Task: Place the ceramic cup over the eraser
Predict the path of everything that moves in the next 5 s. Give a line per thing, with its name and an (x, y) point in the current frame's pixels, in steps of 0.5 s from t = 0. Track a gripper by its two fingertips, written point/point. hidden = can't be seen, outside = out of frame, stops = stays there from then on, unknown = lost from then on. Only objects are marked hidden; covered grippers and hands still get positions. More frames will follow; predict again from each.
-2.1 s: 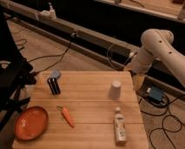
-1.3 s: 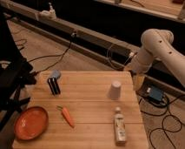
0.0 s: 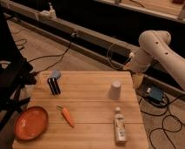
white cup: (115, 90) (115, 90) (115, 90) (115, 90) (115, 90) (115, 90) (115, 91) (114, 90) (110, 85) (100, 79) (84, 73)
robot's right gripper: (134, 89)/(126, 71) (127, 89)/(120, 72) (123, 90)/(116, 74) (119, 90)/(112, 74) (117, 92)/(110, 77) (118, 94)/(112, 80) (116, 94)/(112, 85) (115, 89)/(114, 86) (111, 82)/(110, 80) (102, 78)/(100, 76) (82, 72)/(80, 69)

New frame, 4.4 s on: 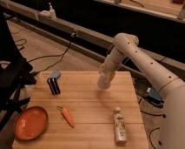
white cup: (104, 81) (84, 73) (80, 72) (74, 70) (67, 67) (57, 69) (52, 71) (52, 71) (53, 73) (53, 75) (53, 77)
robot's right gripper: (105, 79)/(103, 77) (85, 72)/(83, 70) (81, 71)/(79, 69) (78, 67)/(76, 65) (69, 65)/(67, 63) (58, 68)/(56, 66) (53, 70)/(50, 68) (52, 69)/(49, 67) (54, 72)/(51, 70) (53, 73)/(51, 71) (53, 75)/(50, 73)

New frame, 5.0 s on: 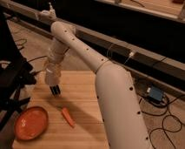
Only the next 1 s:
robot's right gripper: (53, 75)/(50, 73) (52, 76)/(49, 74) (55, 80)/(48, 76)

